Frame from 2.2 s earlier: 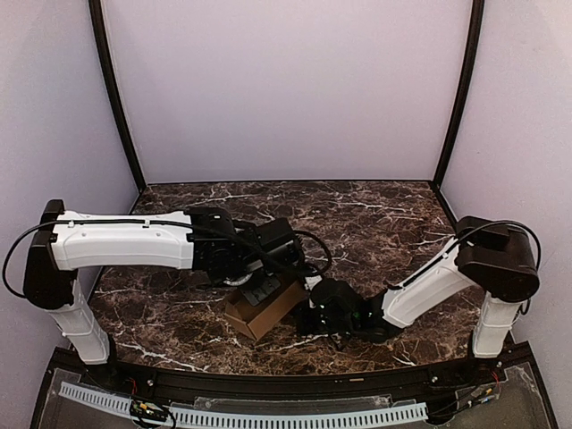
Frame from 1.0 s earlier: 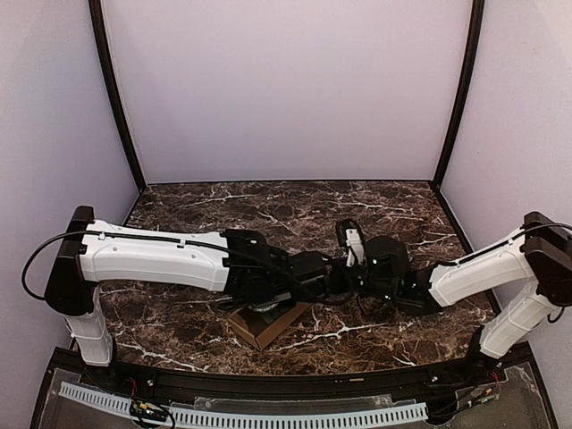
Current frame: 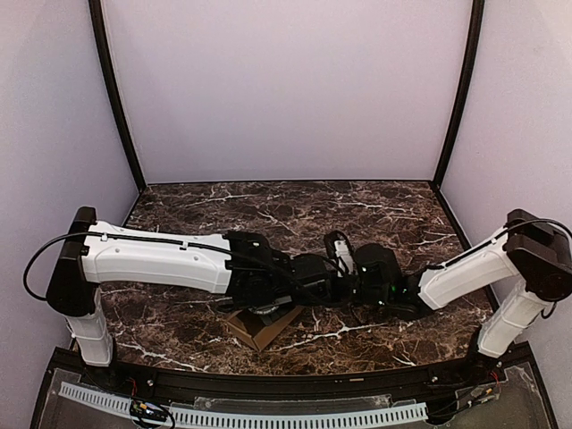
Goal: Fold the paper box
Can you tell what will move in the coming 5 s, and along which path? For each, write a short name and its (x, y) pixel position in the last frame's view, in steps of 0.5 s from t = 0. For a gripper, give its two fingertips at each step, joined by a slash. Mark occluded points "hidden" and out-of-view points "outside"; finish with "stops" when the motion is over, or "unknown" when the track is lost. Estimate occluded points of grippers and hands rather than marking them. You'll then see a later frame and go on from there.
brown cardboard box: (265, 319) (268, 318) (270, 316) (271, 314) (273, 306) (274, 298) (272, 300) (272, 302) (270, 303) (265, 304) (260, 306)
robot's left gripper: (267, 293)/(267, 294) (271, 292)/(271, 292) (271, 289)/(272, 289) (271, 288)/(272, 288) (271, 277)/(271, 278) (277, 272)/(277, 272) (279, 275)/(280, 275) (279, 277)/(280, 277) (281, 277)/(281, 278) (282, 277)/(282, 277) (282, 283)/(282, 283)
robot's right gripper: (304, 282)/(304, 282) (309, 308)/(309, 308) (281, 324)/(281, 324) (283, 329)/(283, 329) (321, 324)/(321, 324) (313, 327)/(313, 327) (292, 321)/(292, 321) (281, 326)/(281, 325) (274, 322)/(274, 322) (280, 315)/(280, 315) (317, 304)/(317, 304)

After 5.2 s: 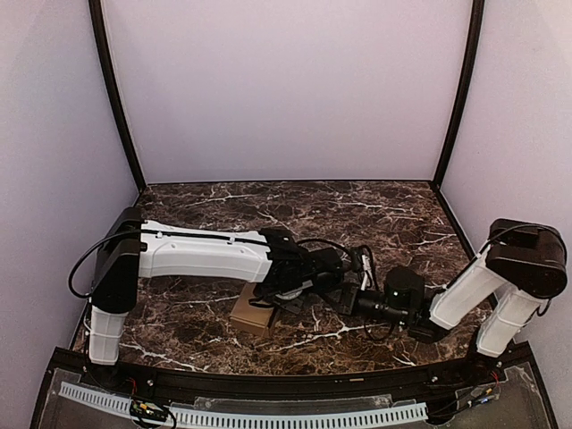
brown cardboard box: (257, 307) (262, 313) (265, 320) (272, 327) (274, 328) (274, 328) stops
robot's left gripper: (279, 296)/(279, 296) (285, 307)/(286, 308) (290, 315)/(290, 316) (285, 332)/(286, 333) (281, 336)/(281, 336) (279, 333)/(279, 337) (275, 308)/(281, 330) (258, 272)/(273, 295) (247, 298)/(248, 299) (246, 312)/(247, 312) (243, 324)/(243, 324)
robot's right gripper: (318, 289)/(318, 289) (321, 282)/(321, 282) (340, 284)/(340, 284) (332, 283)/(332, 283) (311, 302)/(311, 302) (300, 311)/(301, 311) stops

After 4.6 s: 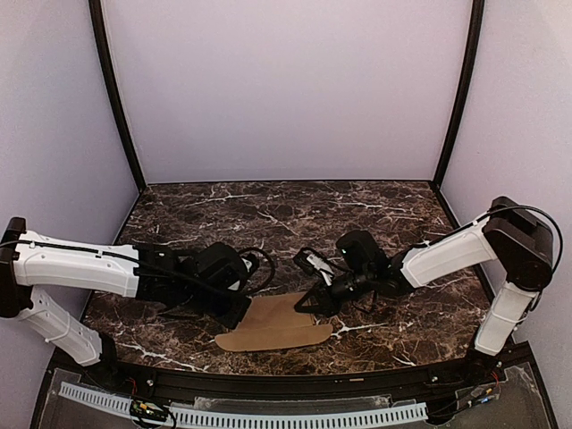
robot's left gripper: (244, 311)/(245, 311) (243, 324)/(243, 325) (245, 325)/(245, 325) (247, 324)/(247, 324) (247, 324)/(247, 324) (244, 319)/(251, 322) (233, 293)/(248, 301) (203, 295)/(231, 308) (199, 293)/(226, 304) (196, 291)/(223, 302) (195, 290)/(222, 300)
robot's right gripper: (297, 309)/(297, 309) (297, 309)/(297, 309) (299, 313)/(299, 313) (308, 328)/(308, 328) (305, 328)/(306, 328) (305, 321)/(306, 321) (310, 303)/(313, 300) (321, 339)/(326, 307) (302, 371)/(299, 336) (291, 353)/(290, 338) (288, 334)/(288, 334)

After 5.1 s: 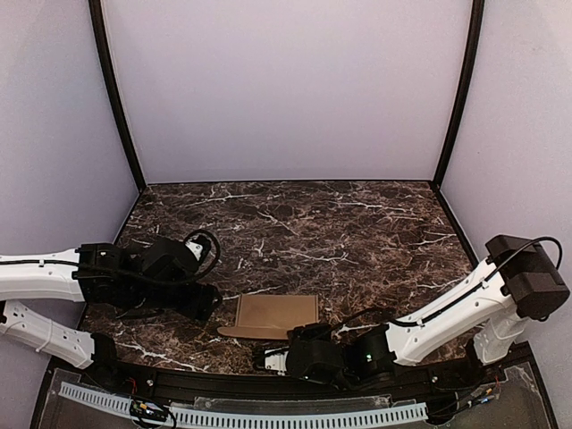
brown cardboard box: (277, 319) (276, 324) (277, 314) (285, 340) (289, 352) (289, 353) (290, 354) (290, 352) (290, 351) (290, 350) (287, 343)
robot's left gripper: (194, 289)/(221, 299) (186, 280)/(213, 289) (177, 274)/(203, 280) (212, 294)/(230, 306) (225, 323)/(233, 331) (231, 333)/(237, 340) (231, 337)/(234, 340) (237, 328)/(239, 331) (238, 331)/(241, 333) (235, 335)/(236, 336) (236, 331)/(236, 331)
robot's right gripper: (289, 334)/(289, 333) (293, 327)/(293, 327) (294, 303)/(294, 302) (302, 329)/(302, 329) (303, 331)/(303, 331) (303, 333)/(303, 332) (304, 334)/(304, 334) (304, 332)/(304, 332) (304, 330)/(304, 330) (303, 329)/(303, 329) (302, 325)/(302, 324)

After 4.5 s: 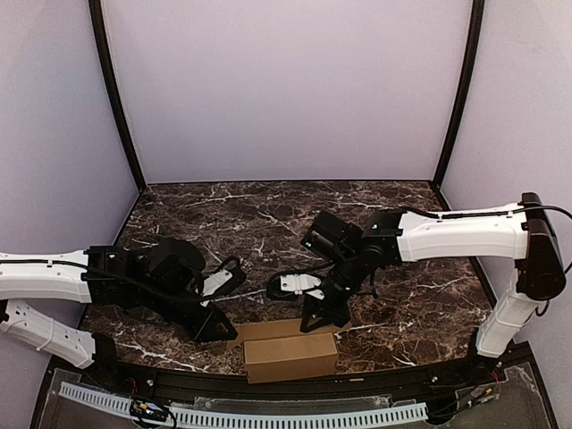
brown cardboard box: (290, 350) (287, 342) (285, 335) (282, 328) (281, 329) (281, 328) (279, 324) (274, 312) (271, 303) stops
robot's left gripper: (235, 336)/(236, 337) (235, 327)/(235, 327) (233, 316)/(234, 316) (230, 316)/(230, 317) (226, 316)/(227, 316) (226, 315)/(226, 316) (226, 310)/(227, 310) (224, 299)/(224, 300) (224, 295)/(224, 295) (224, 291)/(224, 291) (228, 290)/(228, 290)
robot's right gripper: (303, 329)/(303, 329) (301, 322)/(301, 322) (313, 308)/(318, 285) (330, 296)/(334, 277) (329, 305)/(330, 290) (330, 302)/(330, 298) (326, 303)/(326, 302) (318, 299)/(318, 299) (309, 281)/(309, 281) (307, 287)/(307, 287) (308, 287)/(308, 287)

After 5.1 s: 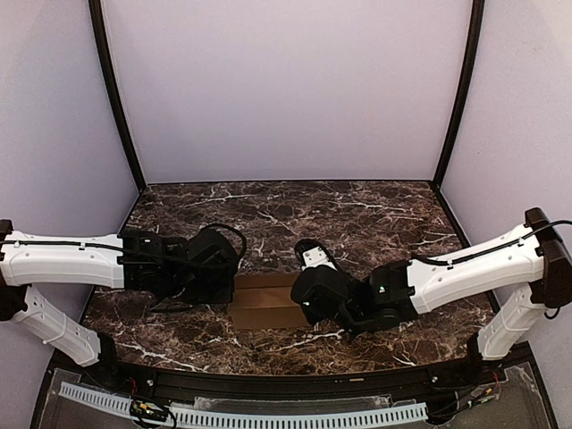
brown cardboard box: (270, 302) (270, 302) (270, 302) (271, 302) (272, 302) (273, 302) (274, 304) (278, 306) (282, 311) (282, 313) (290, 316)
robot's left gripper: (228, 290)/(229, 290) (228, 289)/(229, 289) (228, 289)/(228, 289) (229, 288)/(230, 288) (230, 289)/(231, 289) (233, 290)/(233, 290) (234, 291)/(234, 291) (238, 299)/(239, 299) (239, 306)/(239, 307) (240, 305)/(240, 305) (246, 306)/(247, 306)
robot's right gripper: (308, 287)/(308, 287) (306, 287)/(306, 287) (304, 287)/(304, 287) (305, 285)/(305, 284) (306, 282)/(306, 282) (309, 283)/(309, 283) (311, 288)/(312, 288) (316, 291)/(316, 291) (317, 298)/(317, 298) (308, 311)/(319, 308) (313, 314)/(334, 304)

